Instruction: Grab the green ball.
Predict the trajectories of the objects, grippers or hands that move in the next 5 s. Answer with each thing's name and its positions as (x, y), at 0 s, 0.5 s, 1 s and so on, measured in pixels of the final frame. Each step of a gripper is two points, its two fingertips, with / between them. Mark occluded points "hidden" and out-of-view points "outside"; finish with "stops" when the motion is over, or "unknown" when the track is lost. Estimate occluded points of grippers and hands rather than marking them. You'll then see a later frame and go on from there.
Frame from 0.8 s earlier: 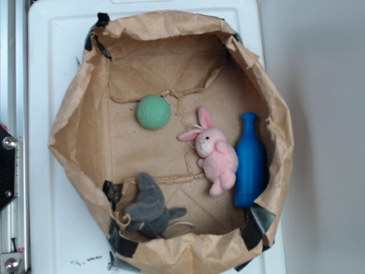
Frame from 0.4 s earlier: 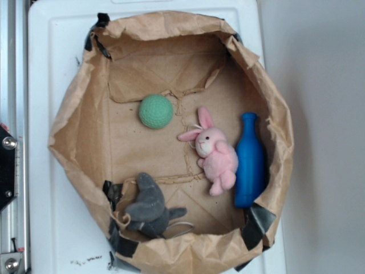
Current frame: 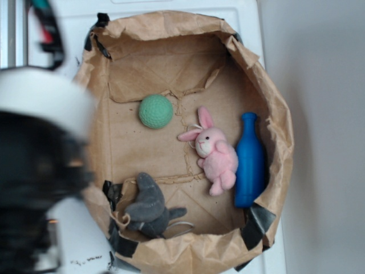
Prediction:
green dimpled ball: (156, 111) (156, 111) (156, 111) (156, 111) (156, 111) (156, 111) (154, 112) hidden hidden hidden (156, 122)
black robot gripper: outside outside (180, 163)/(192, 91) (178, 156)/(183, 90) (176, 150)/(175, 88) (183, 146)/(186, 90) (180, 142)/(179, 91) (155, 141)/(151, 87) (154, 144)/(148, 89) (162, 148)/(154, 93) (165, 150)/(158, 98)

